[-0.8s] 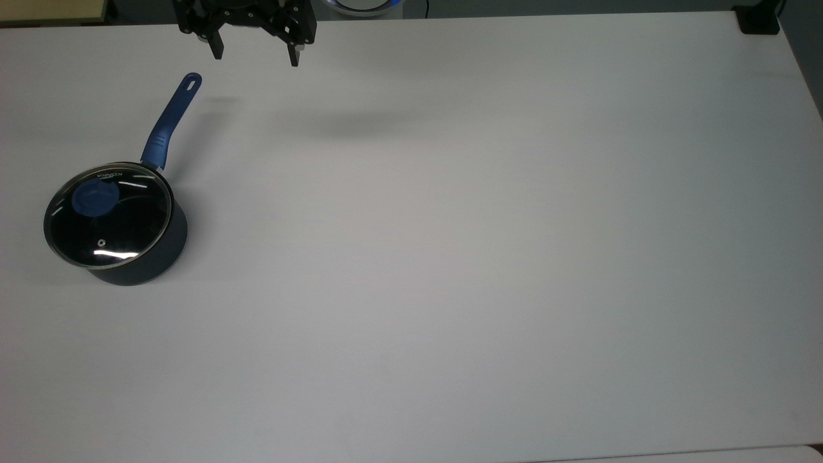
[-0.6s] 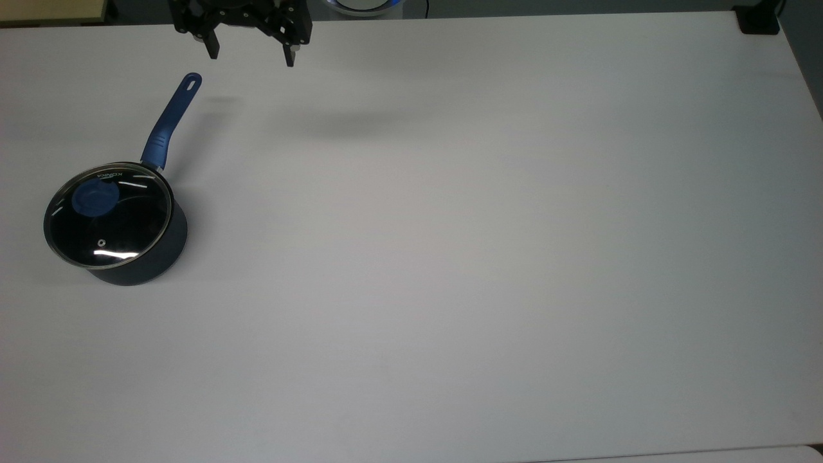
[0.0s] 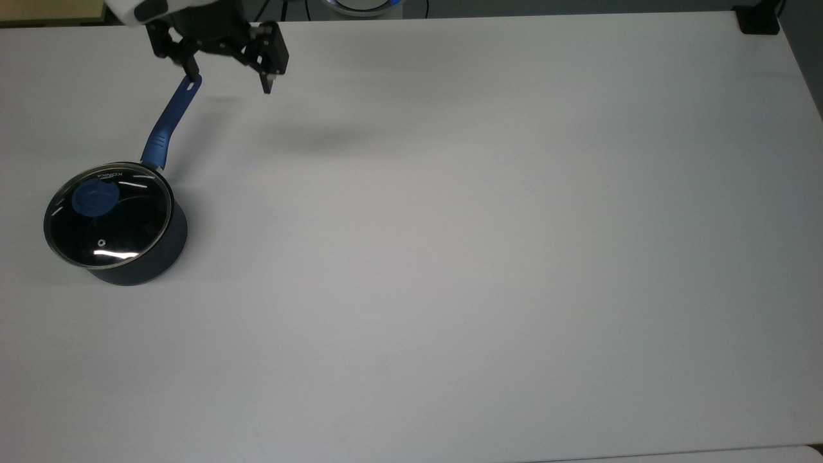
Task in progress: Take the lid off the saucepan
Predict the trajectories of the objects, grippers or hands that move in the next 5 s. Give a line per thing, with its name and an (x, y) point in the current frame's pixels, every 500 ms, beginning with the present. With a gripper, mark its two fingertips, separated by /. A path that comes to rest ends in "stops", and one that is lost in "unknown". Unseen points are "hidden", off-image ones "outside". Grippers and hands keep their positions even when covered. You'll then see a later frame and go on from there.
glass lid with blue knob: (108, 213) (108, 213) (108, 213) (108, 213) (108, 213) (108, 213) (108, 213) (109, 215) (107, 215) (118, 208) (143, 196)
gripper: (198, 77)/(265, 87) (163, 83)/(232, 96) (81, 99)/(147, 121) (60, 147)/(120, 172) (50, 168)/(108, 193) (57, 173)/(115, 197) (77, 189)/(135, 211) (78, 193)/(128, 212) (79, 196)/(120, 211) (57, 191)/(99, 206) (104, 175)/(152, 185)

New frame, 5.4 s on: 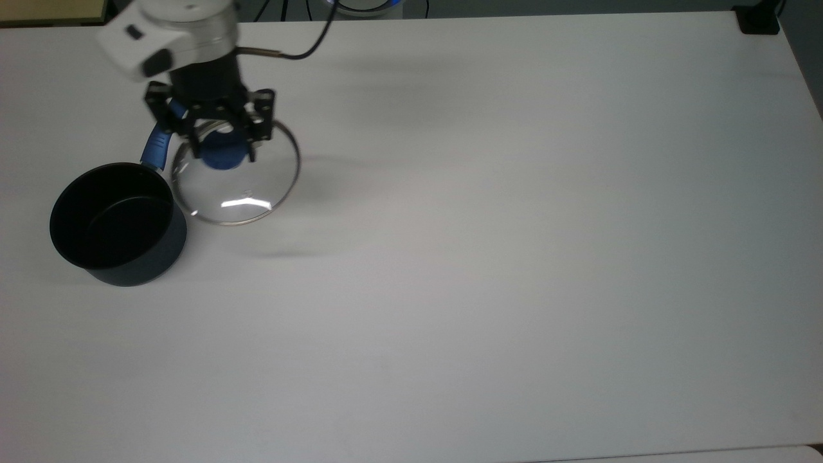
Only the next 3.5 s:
glass lid with blue knob: (235, 170) (300, 161) (320, 169) (346, 182) (354, 187) stops
gripper: (202, 153)/(250, 156) (274, 149)/(317, 151) (298, 156)/(339, 160) (327, 169)/(365, 175) (332, 171)/(376, 179) (308, 153)/(364, 167) (240, 101)/(304, 117) (246, 89)/(311, 105)

